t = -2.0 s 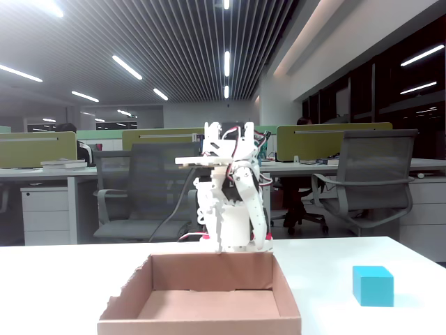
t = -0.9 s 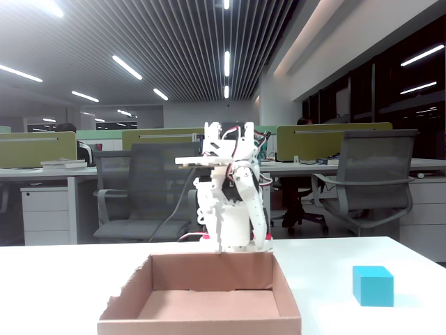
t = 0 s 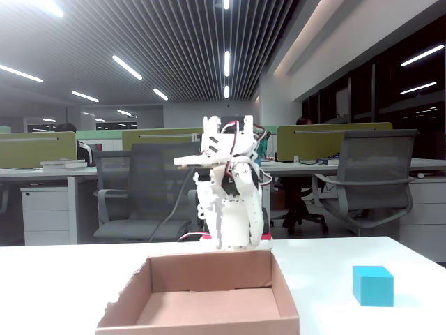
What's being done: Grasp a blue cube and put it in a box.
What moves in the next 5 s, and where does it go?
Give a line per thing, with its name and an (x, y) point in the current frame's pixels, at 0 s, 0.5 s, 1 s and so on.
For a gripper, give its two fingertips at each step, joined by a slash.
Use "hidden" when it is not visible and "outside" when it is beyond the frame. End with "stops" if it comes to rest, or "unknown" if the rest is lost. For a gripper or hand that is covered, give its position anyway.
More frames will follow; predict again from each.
blue cube: (373, 285) (373, 285) (373, 285) (373, 285) (373, 285) (373, 285) (373, 285) (375, 286) (376, 286) (377, 286) (370, 267)
gripper: (230, 252)/(236, 251) (242, 201)/(249, 198) (267, 185)/(281, 183) (294, 206)/(316, 207) (327, 246)/(360, 253) (349, 275)/(382, 285) (362, 283)/(385, 291) (365, 283)/(377, 287) (366, 284)/(371, 285) (367, 284)/(372, 286) (361, 265)/(365, 266)

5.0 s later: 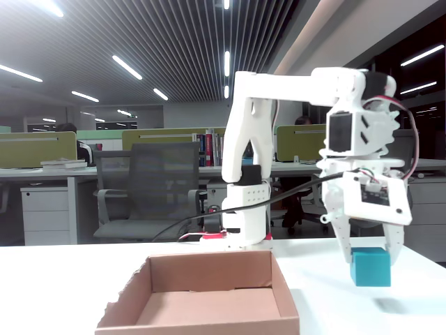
blue cube: (370, 267) (326, 235) (269, 220) (233, 234) (227, 273) (223, 300) stops
gripper: (361, 265)/(365, 266) (327, 231)/(331, 232) (258, 215)/(260, 215) (224, 223)/(225, 223) (221, 268)/(222, 270) (219, 297)/(220, 298) (218, 297)/(221, 306) (215, 281)/(219, 292) (198, 214)/(204, 214) (198, 197)/(206, 194) (211, 214)/(219, 211)

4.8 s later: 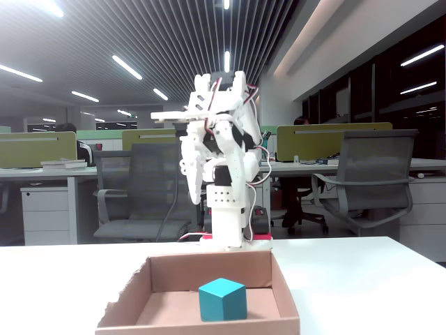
gripper: (202, 204)/(211, 201) (215, 229)/(223, 227) (217, 262)/(223, 262) (227, 263)/(232, 263) (228, 264)/(237, 263) stops

